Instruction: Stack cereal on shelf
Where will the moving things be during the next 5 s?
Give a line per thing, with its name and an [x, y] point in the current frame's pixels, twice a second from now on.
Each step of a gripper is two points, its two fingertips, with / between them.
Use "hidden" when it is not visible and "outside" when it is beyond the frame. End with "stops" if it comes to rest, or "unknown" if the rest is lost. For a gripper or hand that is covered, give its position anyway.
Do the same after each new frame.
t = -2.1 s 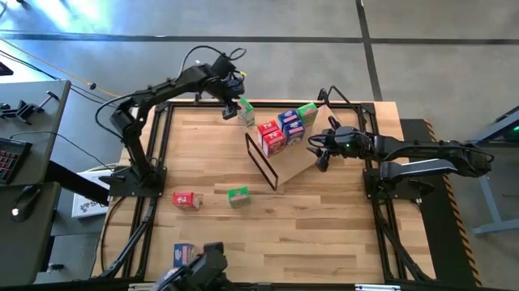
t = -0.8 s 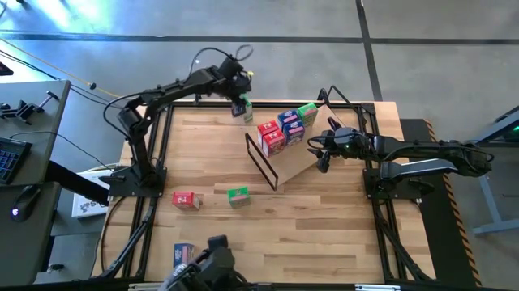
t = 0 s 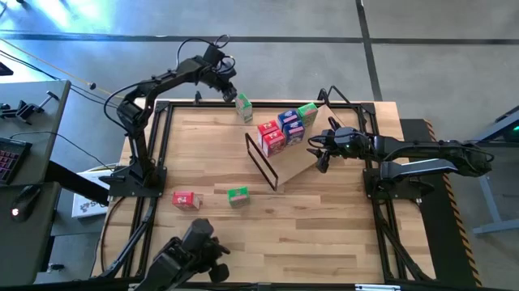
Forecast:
green cereal box: [244, 107] [244, 108] [242, 110] [242, 110] [242, 110] [242, 110] [241, 108] [239, 103] [242, 106] [252, 122] [254, 124]
robot's left gripper: [235, 91]/[235, 91] [233, 98]/[233, 98] [234, 107]/[235, 107] [239, 100]/[240, 107] [241, 97]/[241, 109] [240, 98]/[241, 109] [239, 102]/[239, 110] [232, 95]/[232, 102] [239, 105]/[238, 114] [245, 116]/[244, 125] [247, 119]/[246, 128]
robot's right gripper: [306, 149]/[310, 141] [306, 150]/[310, 141] [306, 151]/[309, 142] [306, 152]/[309, 144] [306, 153]/[309, 145] [307, 153]/[309, 145] [306, 153]/[309, 145] [300, 150]/[303, 140] [285, 140]/[288, 125] [257, 133]/[260, 117] [250, 130]/[254, 114]

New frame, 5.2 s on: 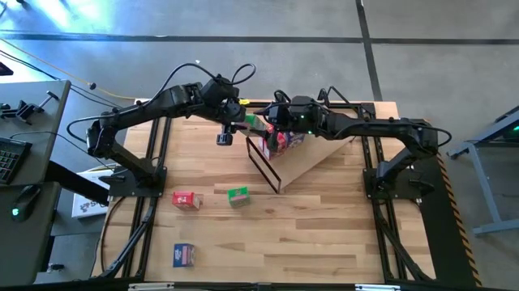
green cereal box: [255, 124] [253, 124] [249, 119] [249, 117] [255, 121] [258, 124] [259, 124] [259, 125] [271, 122] [300, 118] [315, 132]
robot's right gripper: [250, 130]/[253, 114] [250, 128]/[252, 118] [252, 122]/[255, 111] [260, 123]/[262, 110] [253, 130]/[256, 112] [253, 127]/[257, 109] [252, 128]/[254, 117] [253, 128]/[254, 120] [256, 126]/[256, 117] [302, 121]/[304, 112] [316, 134]/[319, 127]

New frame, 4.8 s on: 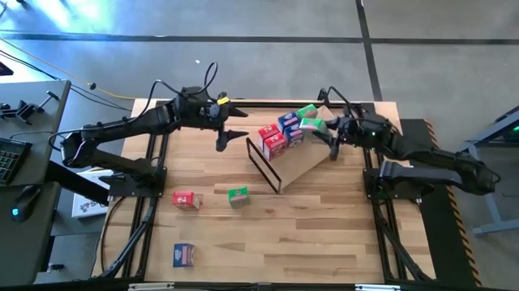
green cereal box: [313, 129] [319, 137] [325, 141] [327, 142] [327, 143] [323, 141] [321, 139] [320, 138] [317, 135] [315, 131] [314, 128]
robot's left gripper: [248, 116]/[248, 133] [248, 117]/[249, 133] [248, 118]/[249, 134] [251, 122]/[251, 138] [251, 127]/[251, 143] stops
robot's right gripper: [313, 131]/[315, 124] [317, 136]/[320, 130] [318, 136]/[323, 128] [321, 125]/[327, 117] [339, 149]/[339, 149] [336, 143]/[336, 143] [341, 134]/[341, 134] [322, 151]/[322, 151] [321, 144]/[321, 144] [318, 139]/[318, 139] [314, 140]/[314, 140]

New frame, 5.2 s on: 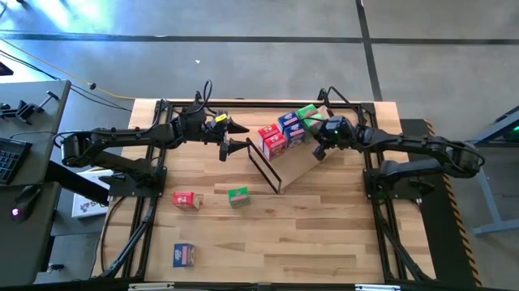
green cereal box: [238, 197] [238, 197] [238, 197] [238, 197] [238, 197] [238, 197] [238, 197] [240, 196] [242, 195] [244, 193] [247, 188]
robot's left gripper: [249, 131]/[251, 144] [249, 133]/[250, 144] [249, 137]/[250, 145] [249, 140]/[249, 144] [243, 148]/[243, 149] [243, 177]/[242, 179] [232, 184]/[233, 198] [233, 186]/[234, 201] [233, 185]/[234, 200] [231, 189]/[232, 205] [229, 184]/[231, 199]
robot's right gripper: [313, 137]/[313, 137] [314, 141]/[314, 141] [313, 139]/[313, 139] [311, 140]/[312, 139] [300, 146]/[304, 135] [287, 165]/[290, 149] [291, 168]/[294, 151] stops

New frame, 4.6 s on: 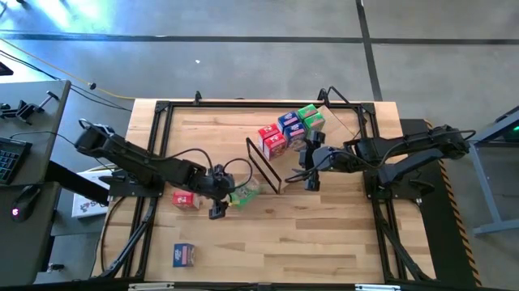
green cereal box: [244, 193] [247, 187] [249, 188] [249, 188] [250, 193] [254, 210] [254, 211] [254, 212] [254, 213] [257, 215] [259, 213]
robot's left gripper: [230, 188]/[232, 204] [228, 180]/[230, 195] [234, 192]/[234, 198] [230, 191]/[230, 192] [239, 192]/[239, 192] [243, 212]/[243, 212] [239, 216]/[239, 217] [241, 224]/[241, 224] [242, 222]/[242, 222] [246, 212]/[246, 212] [246, 214]/[246, 214]
robot's right gripper: [292, 169]/[294, 152] [294, 170]/[296, 153] [304, 181]/[304, 175] [291, 206]/[292, 205] [276, 215]/[276, 214] [270, 213]/[270, 212] [263, 223]/[263, 222] stops

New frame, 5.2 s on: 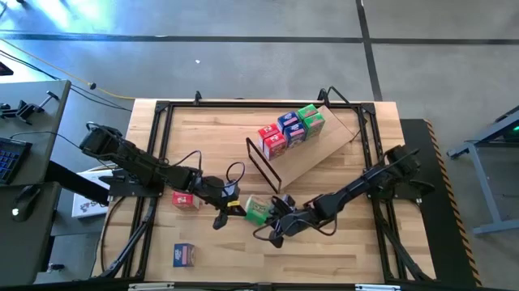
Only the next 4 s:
robot's left gripper: [247, 214]/[247, 215] [246, 216]/[246, 216] [245, 208]/[245, 208] [248, 209]/[248, 209] [246, 209]/[246, 209] [247, 201]/[247, 202] [248, 199]/[248, 201] [246, 197]/[246, 201] [245, 196]/[244, 202]
robot's right gripper: [262, 220]/[262, 219] [262, 213]/[263, 212] [263, 209]/[263, 208] [262, 214]/[263, 211] [262, 210]/[265, 207] [264, 208]/[268, 203] [265, 207]/[270, 201] [267, 212]/[272, 199] [260, 214]/[264, 196]

